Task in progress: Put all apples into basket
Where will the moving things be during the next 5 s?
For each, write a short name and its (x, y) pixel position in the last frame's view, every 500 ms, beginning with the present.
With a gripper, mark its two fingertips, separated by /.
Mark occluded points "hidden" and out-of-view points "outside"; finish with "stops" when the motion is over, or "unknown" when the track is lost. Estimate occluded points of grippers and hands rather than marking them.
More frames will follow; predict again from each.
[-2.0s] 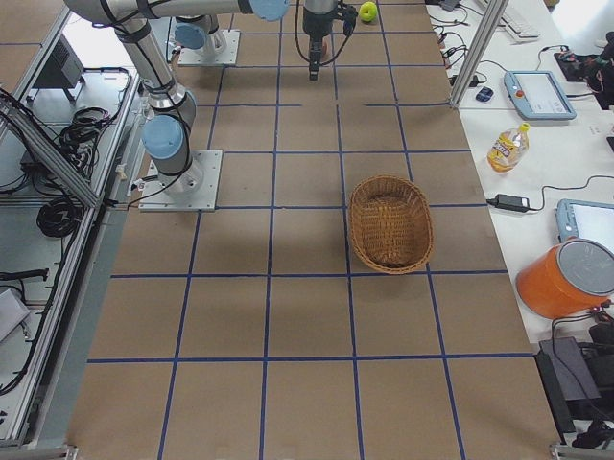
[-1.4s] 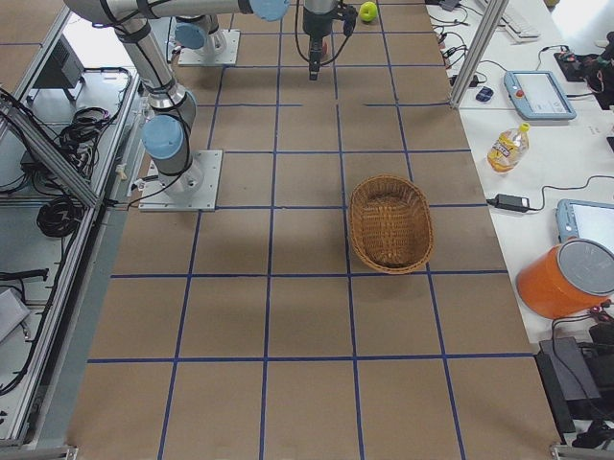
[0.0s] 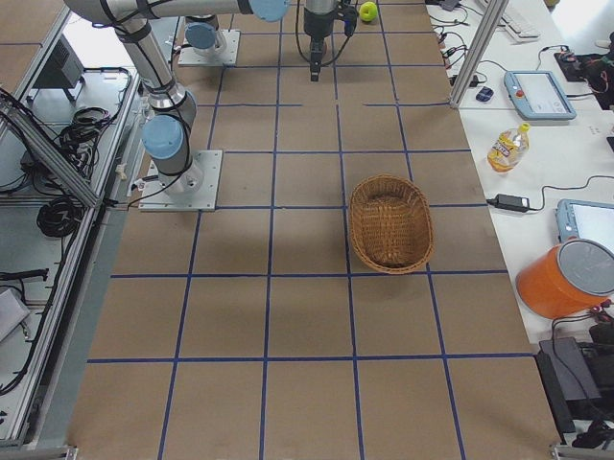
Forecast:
red-yellow apple: (319, 48) (319, 48) (319, 48) (319, 48) (319, 68) (319, 87) (321, 97) (323, 101) stops
robot's left gripper: (325, 25)/(323, 37) (323, 32)/(321, 44) (323, 39)/(321, 50) (321, 45)/(320, 56) (323, 56)/(323, 66) (324, 83)/(325, 93) (325, 91)/(327, 102) (341, 57)/(340, 69) (344, 11)/(341, 22) (338, 2)/(335, 11) (332, 4)/(330, 12)
robot's right gripper: (316, 62)/(314, 81) (320, 60)/(318, 79) (320, 60)/(319, 79) (320, 59)/(319, 78) (318, 57)/(316, 76) (318, 59)/(316, 78) (318, 60)/(316, 79) (319, 70)/(317, 89) (333, 82)/(326, 99) (332, 73)/(324, 90) (326, 79)/(319, 95)

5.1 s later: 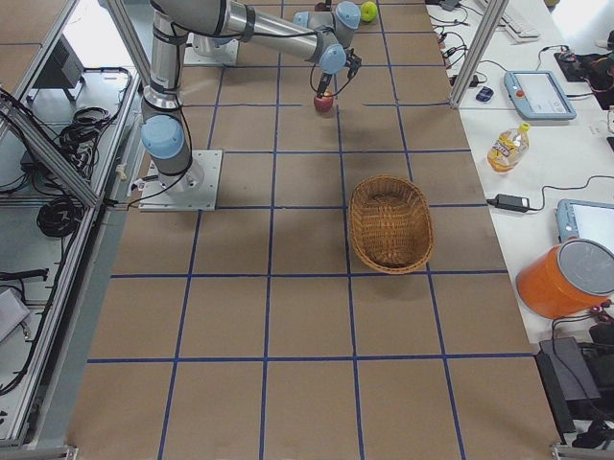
red-yellow apple: (323, 102) (323, 102) (323, 102) (327, 99) (346, 111) (365, 136) (374, 177) (382, 209) (386, 212) (390, 216) (393, 218)
dark red apple: (323, 11) (323, 11) (323, 11) (331, 9) hidden hidden hidden (333, 92) (333, 94) stops
robot's left gripper: (329, 5)/(328, 14) (323, 12)/(323, 20) (322, 12)/(322, 20) (329, 8)/(328, 15) (343, 15)/(341, 24) (341, 48)/(340, 57) (331, 78)/(330, 89) (331, 89)/(330, 101) (343, 68)/(343, 80) (351, 18)/(349, 27) outside/(357, 8)
robot's right gripper: (326, 82)/(319, 97) (327, 91)/(321, 106) (326, 93)/(319, 107) (328, 93)/(322, 105) (347, 96)/(340, 109) (372, 127)/(367, 143) (375, 178)/(374, 196) (385, 201)/(385, 220) (389, 205)/(389, 223) (390, 204)/(390, 226) (384, 144)/(378, 165)

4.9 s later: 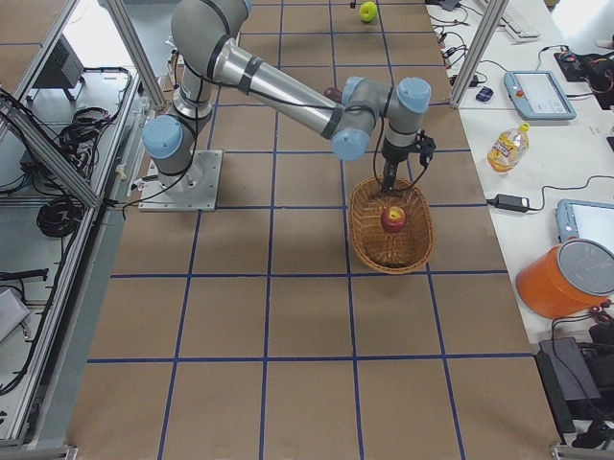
dark red apple: (333, 98) (333, 98) (333, 98) (333, 98) (339, 96) (344, 95) (350, 96) (365, 134) (379, 174) (385, 222) (386, 232)
green apple: (368, 11) (368, 11) (368, 11) (368, 12) (364, 14) (361, 17) (357, 20) hidden hidden (341, 101) (343, 99)
robot's left gripper: (359, 2)/(353, 10) outside/(363, 6) (370, 3)/(364, 9) (372, 11)/(367, 15) (369, 13)/(365, 17) (366, 14)/(363, 17) (354, 29)/(355, 31) (347, 53)/(349, 58) (337, 95)/(338, 106) (343, 96)/(344, 106) (345, 91)/(347, 102)
robot's right gripper: (387, 168)/(384, 190) (369, 95)/(360, 113) (349, 78)/(339, 94) (341, 82)/(332, 97) (335, 91)/(325, 105) (338, 91)/(329, 103) (353, 92)/(344, 104) (372, 120)/(366, 135) (376, 171)/(376, 190) (382, 217)/(385, 238) (386, 232)/(389, 252)

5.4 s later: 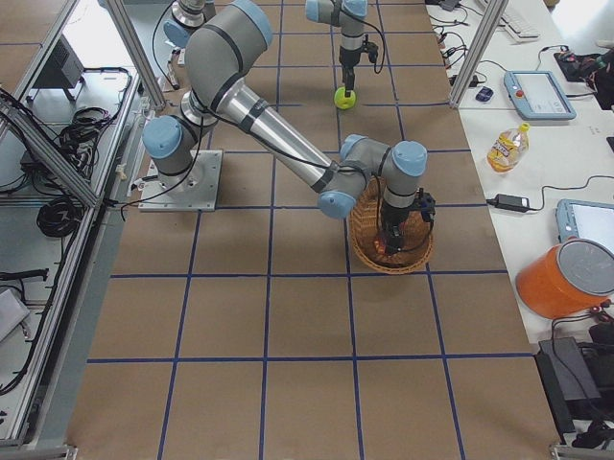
green apple: (344, 98) hidden hidden hidden (344, 98) (345, 97) (349, 95) (354, 93) (364, 120) (376, 160) (381, 186)
robot's left gripper: (345, 83)/(348, 96) (340, 49)/(341, 62) (335, 4)/(335, 16) outside stops
robot's right gripper: (385, 229)/(389, 252) (377, 197)/(379, 221) (373, 121)/(370, 142) (360, 83)/(358, 101) (358, 79)/(359, 97) (349, 84)/(351, 101) (342, 89)/(344, 106) (348, 90)/(350, 103) (376, 99)/(374, 114) (384, 155)/(383, 173) (383, 183)/(383, 200)

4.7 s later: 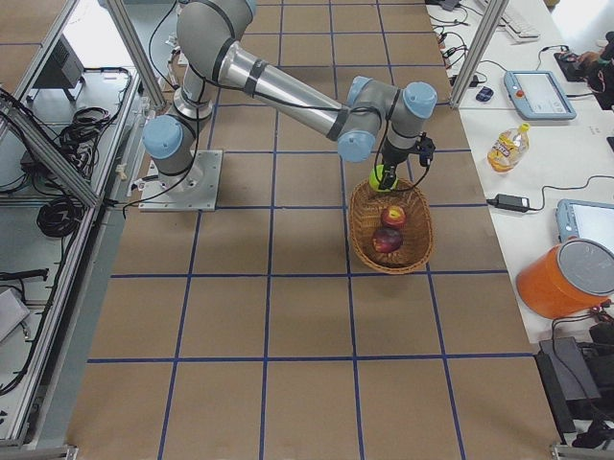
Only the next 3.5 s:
green apple: (382, 178) (380, 192) stops
robot's right gripper: (383, 172)/(382, 189) (384, 187)/(383, 205) (384, 175)/(382, 198) (358, 121)/(354, 143) (323, 73)/(320, 93) (310, 66)/(308, 87) (301, 62)/(301, 82) (303, 63)/(303, 83)

